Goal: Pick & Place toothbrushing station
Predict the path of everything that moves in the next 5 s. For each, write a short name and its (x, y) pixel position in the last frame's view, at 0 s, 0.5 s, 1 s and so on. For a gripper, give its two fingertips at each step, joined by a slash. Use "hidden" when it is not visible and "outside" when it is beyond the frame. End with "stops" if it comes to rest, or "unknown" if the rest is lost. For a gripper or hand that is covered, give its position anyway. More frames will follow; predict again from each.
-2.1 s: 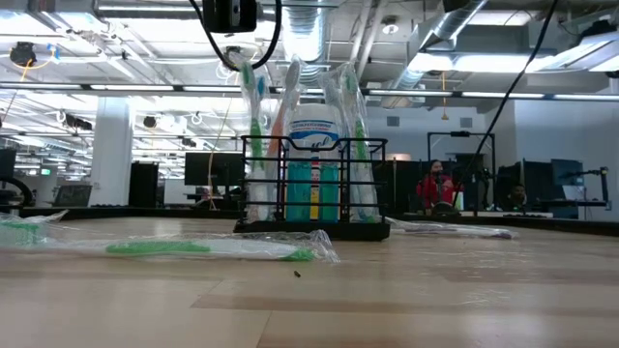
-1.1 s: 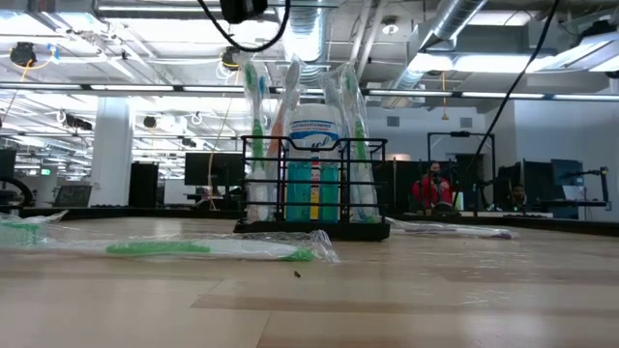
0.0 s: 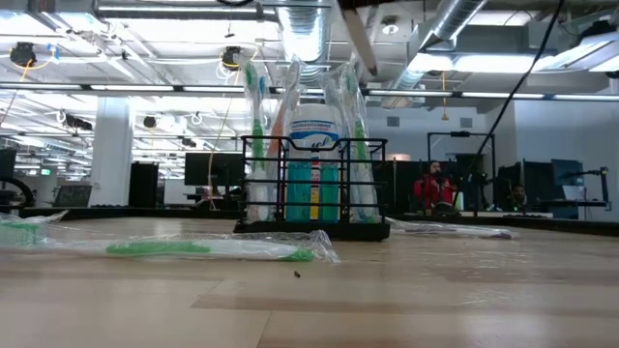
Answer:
wrapped purple toothbrush: (350, 17) (356, 30) (361, 42) (367, 54) (366, 67) (365, 81) (364, 91) (364, 98) (360, 102) (368, 143) (372, 153)
robot's right gripper: (341, 3)/(341, 3) (369, 4)/(369, 4) (369, 37)/(369, 37) (365, 66)/(365, 66) (374, 85)/(374, 85) (364, 90)/(364, 90) (359, 108)/(360, 108) (358, 110)/(360, 115) (355, 111)/(357, 118) (353, 110)/(359, 124) (388, 98)/(391, 109)

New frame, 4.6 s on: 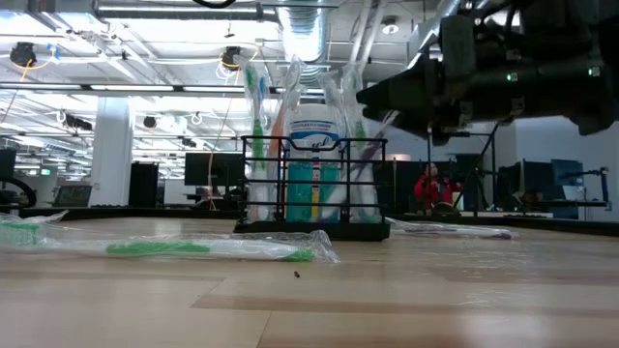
wrapped purple toothbrush: (451, 230) (451, 230) (451, 230) (451, 230) (451, 230) (451, 230) (451, 230) (451, 230) (451, 229) (447, 210) (446, 174)
robot's right gripper: (355, 103)/(361, 116) (394, 104)/(397, 114) (411, 86)/(409, 98) (440, 112)/(437, 119) (434, 174)/(436, 175) (420, 202)/(423, 200) (401, 225)/(402, 219) (395, 232)/(396, 228) (397, 232)/(397, 232) (395, 203)/(395, 203) (393, 166)/(393, 166)

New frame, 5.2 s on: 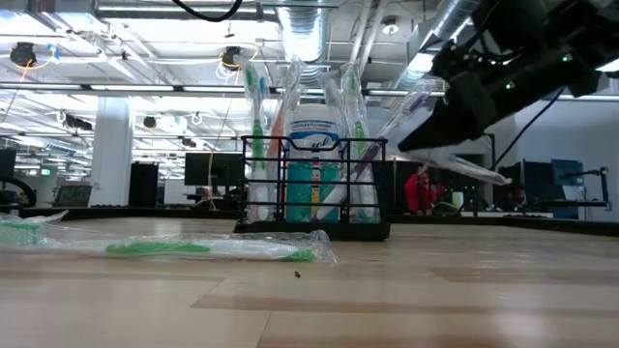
wrapped purple toothbrush: (447, 161) (432, 111) (433, 31) (431, 18) (430, 8) (413, 8) (399, 8) (400, 7) (387, 7) (359, 9) (306, 23)
robot's right gripper: (397, 150)/(397, 150) (394, 91)/(394, 91) (406, 1)/(406, 1) outside outside outside outside outside outside outside outside

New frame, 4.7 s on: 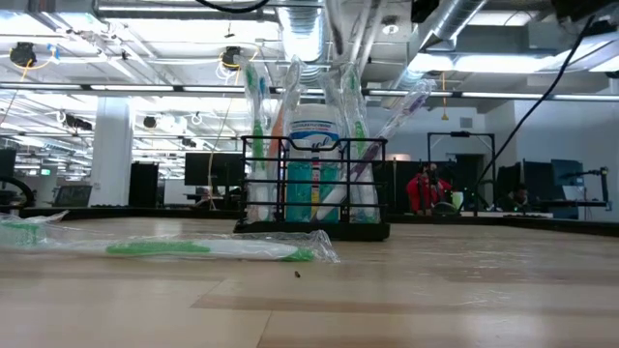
wrapped purple toothbrush: (333, 12) (282, 34) (266, 46) (247, 67) (245, 93) (255, 118) (257, 121) (258, 123) (259, 126) (257, 128) (254, 130)
robot's left gripper: outside outside outside (232, 15)/(233, 15) (252, 49)/(252, 49) (254, 72)/(255, 71) (256, 79)/(257, 78) (257, 81)/(258, 80) (258, 83)/(259, 82) (255, 85)/(260, 79) (239, 59)/(246, 48)

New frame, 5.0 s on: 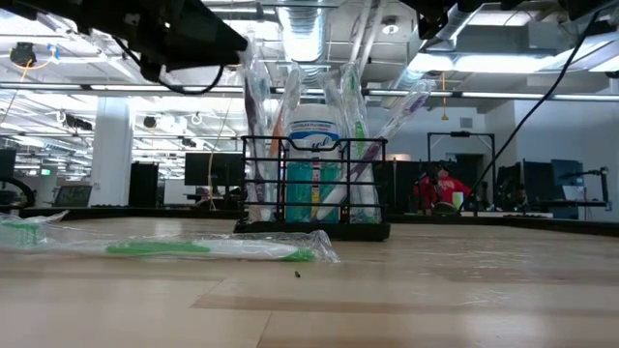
wrapped green toothbrush: (161, 246) (161, 246) (161, 246) (161, 246) (161, 246) (161, 246) (161, 246) (161, 246) (233, 246) (272, 247) (277, 247)
wrapped blue toothbrush: hidden hidden hidden hidden hidden hidden hidden hidden (24, 231) (22, 207) (109, 98)
robot's left gripper: (239, 59)/(246, 48) (212, 36)/(213, 22) (152, 44)/(143, 28) (90, 130)/(74, 121) (84, 168)/(48, 157) (75, 190)/(28, 188) (63, 208)/(12, 210) (35, 237)/outside (19, 244)/outside (9, 239)/(2, 239) (119, 107)/(117, 106)

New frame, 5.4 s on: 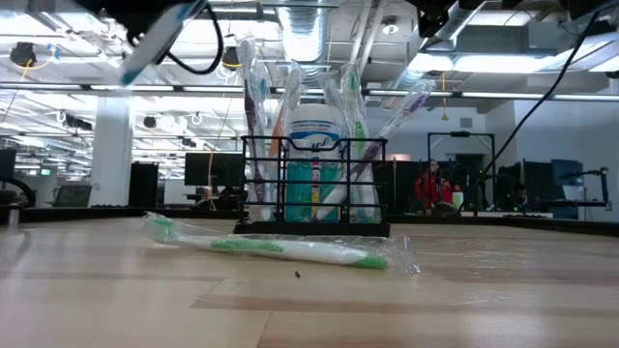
wrapped blue toothbrush: (179, 17) (228, 8) (272, 8) (316, 8) (334, 7) (334, 6) (334, 6) (335, 6) (347, 8) (356, 13) (358, 16)
robot's left gripper: (203, 7)/(202, 4) outside outside outside outside outside outside outside outside outside outside

